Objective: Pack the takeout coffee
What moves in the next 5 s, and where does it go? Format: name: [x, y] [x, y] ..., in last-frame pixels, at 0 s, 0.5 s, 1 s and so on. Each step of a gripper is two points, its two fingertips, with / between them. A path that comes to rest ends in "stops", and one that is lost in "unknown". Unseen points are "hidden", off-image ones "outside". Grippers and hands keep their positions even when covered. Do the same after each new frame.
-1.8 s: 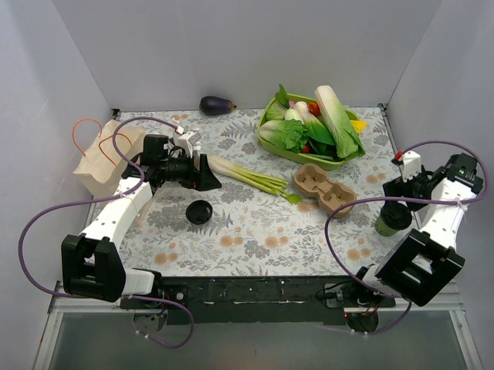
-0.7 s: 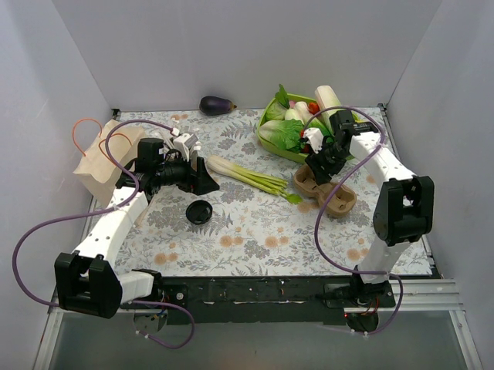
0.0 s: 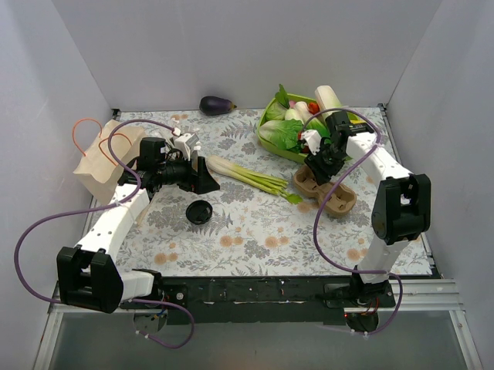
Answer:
brown pulp cup carrier: [325, 190] [325, 190] [325, 190] [325, 190] [329, 187] [339, 228] [345, 243] stops
robot's left gripper: [206, 181]/[219, 186] [206, 181]/[219, 186] [206, 181]/[219, 186] [206, 180]/[220, 185] [207, 182]/[221, 185] [208, 181]/[221, 184] [208, 181]/[221, 184] [202, 158]/[217, 165] [96, 95]/[128, 99] [65, 131]/[92, 126] [58, 124]/[88, 120]
robot's right gripper: [318, 184]/[326, 175] [318, 187]/[325, 179] [319, 189]/[324, 182] [320, 187]/[324, 182] [324, 183]/[328, 176] [332, 235]/[332, 226] [343, 248]/[340, 239] [338, 245]/[332, 221] [303, 210]/[307, 189] [294, 200]/[299, 180] [292, 199]/[298, 181]

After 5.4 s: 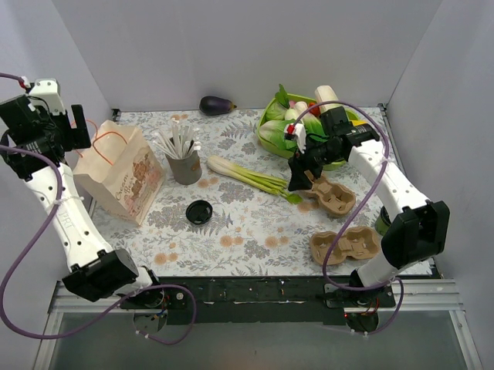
paper bag with orange handles: [120, 173] [122, 173] [121, 168] [116, 149] [135, 101] [199, 110] [240, 163] [249, 196] [251, 206] stops
robot's left gripper: [52, 137]/[85, 134] [76, 157]/[101, 152] [92, 157]/[97, 156] [94, 147]/[96, 146] [92, 88]/[94, 89] [159, 89]/[160, 90] [220, 136]/[221, 137] [229, 169]/[229, 170] [231, 171]/[235, 174] [233, 165]/[237, 170] [232, 165]/[237, 171]
robot's right gripper: [288, 188]/[295, 172] [286, 186]/[293, 171] [288, 190]/[294, 175] [287, 188]/[293, 173] [284, 181]/[292, 168] [317, 152]/[332, 146] [321, 157]/[335, 146] [328, 227]/[331, 207] [341, 256]/[338, 234] [346, 251]/[342, 234] [344, 251]/[341, 238]

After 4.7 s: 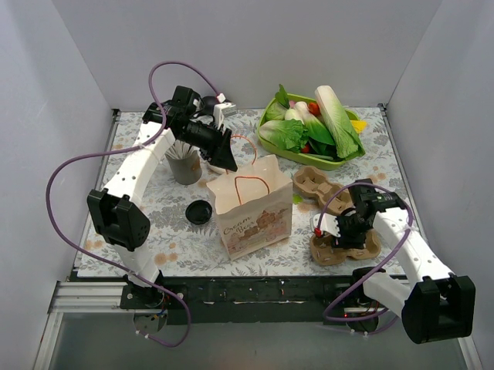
paper bag with orange handles: [252, 207] [253, 209] [253, 209] [254, 210] [256, 212] [256, 213] [256, 214] [256, 214] [255, 215] [257, 215] [266, 215]
brown pulp cup carrier: [346, 245] [347, 247] [347, 246] [332, 169] [273, 135] [261, 147] [262, 137] [258, 156] [253, 174] [256, 186] [263, 200]
robot's left gripper: [233, 164]/[238, 169] [231, 166]/[236, 171] [230, 165]/[237, 171] [223, 130]/[234, 140] [186, 112]/[201, 117] [179, 115]/[196, 121] [179, 115]/[196, 121] [181, 118]/[197, 123] [183, 124]/[199, 129] [186, 129]/[201, 134] [191, 132]/[205, 137]
robot's right gripper: [344, 248]/[341, 234] [344, 253]/[341, 241] [344, 250]/[341, 241] [331, 174]/[333, 164] [276, 123]/[275, 113] [266, 153]/[261, 145] [267, 135]/[265, 124] [263, 160]/[260, 149] [255, 178]/[253, 168] [258, 186]/[255, 177] [263, 202]/[260, 192]

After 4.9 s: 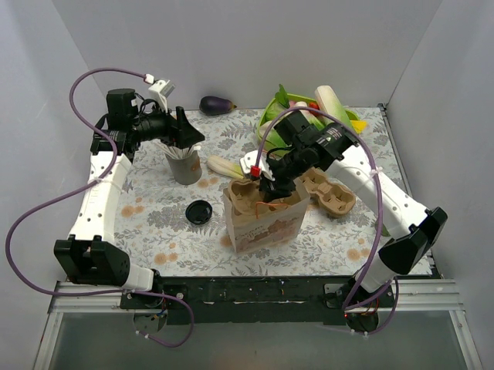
paper bag with orange handles: [266, 214] [271, 217] [277, 218] [282, 220] [282, 220] [283, 220] [285, 220] [288, 220] [289, 221] [294, 223] [296, 224]
brown pulp cup carrier: [262, 199] [269, 207] [276, 210] [281, 211] [282, 212] [282, 213] [285, 213] [287, 214] [288, 214] [291, 220] [293, 224]
robot's left gripper: [191, 131]/[205, 136] [190, 130]/[204, 136] [194, 133]/[207, 140] [195, 135]/[209, 142] [222, 159]/[232, 164] [237, 179]/[246, 188] [235, 175]/[244, 186] [239, 174]/[248, 186] [244, 180]/[253, 193] [243, 175]/[252, 190] [237, 143]/[252, 159]
robot's right gripper: [263, 201]/[260, 191] [266, 207]/[263, 198] [274, 211]/[271, 202] [280, 213]/[277, 203] [280, 215]/[277, 206] [280, 216]/[277, 206] [284, 213]/[281, 203] [287, 212]/[284, 202] [287, 212]/[285, 202] [293, 217]/[290, 207] [294, 224]/[291, 214]

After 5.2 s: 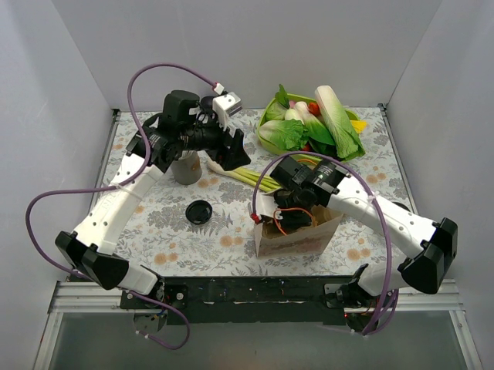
paper bag with orange handles: [296, 224] [296, 224] [296, 224] [296, 224] [296, 226] [297, 226] [299, 227] [298, 226] [288, 217] [280, 209] [273, 213]
brown pulp cup carrier: [293, 226] [293, 227] [293, 229] [293, 230] [293, 233] [294, 235] [295, 236] [295, 235] [286, 234] [278, 231] [272, 231]
robot's left gripper: [236, 144]/[251, 160] [236, 148]/[250, 164] [236, 149]/[250, 165] [239, 153]/[252, 170] [260, 163]/[266, 176] [264, 173]/[270, 188] [267, 185]/[270, 201] [281, 191]/[283, 198] [278, 186]/[278, 188] [266, 158]/[267, 159] [259, 158]/[265, 174]
robot's right gripper: [293, 227]/[290, 218] [292, 229]/[290, 220] [289, 230]/[286, 220] [291, 233]/[285, 205] [294, 216]/[292, 182] [314, 177]/[331, 146] [327, 239]/[330, 204] [317, 235]/[315, 215] [302, 211]/[302, 211] [292, 190]/[292, 190] [291, 209]/[289, 185]

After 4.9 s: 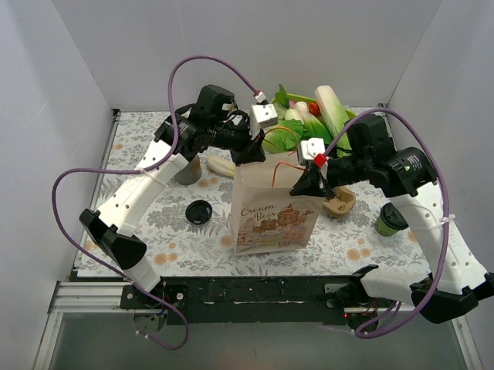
paper bag with orange handles: [276, 204] [268, 227] [268, 225] [266, 215] [261, 203] [259, 210] [260, 216] [262, 205] [259, 193] stops
brown pulp cup carrier: [275, 226] [266, 239] [266, 235] [263, 224] [259, 209] [259, 211] [260, 216] [260, 211] stops
robot's left gripper: [265, 157]/[266, 159] [248, 163]/[258, 183] [239, 183]/[246, 202] [246, 185]/[247, 187] [241, 177]/[241, 179] [245, 197]/[246, 199] [238, 207]/[238, 209] [249, 187]/[250, 189] [248, 146]/[262, 169] [249, 136]/[264, 157] [246, 136]/[261, 157]
robot's right gripper: [289, 192]/[289, 192] [298, 213]/[298, 179] [299, 174]/[313, 146] [304, 161]/[323, 137] [312, 163]/[334, 144] [314, 175]/[335, 157] [314, 185]/[335, 166] [322, 183]/[342, 167] [367, 195]/[391, 182] [388, 214]/[409, 197] [383, 218]/[402, 204]

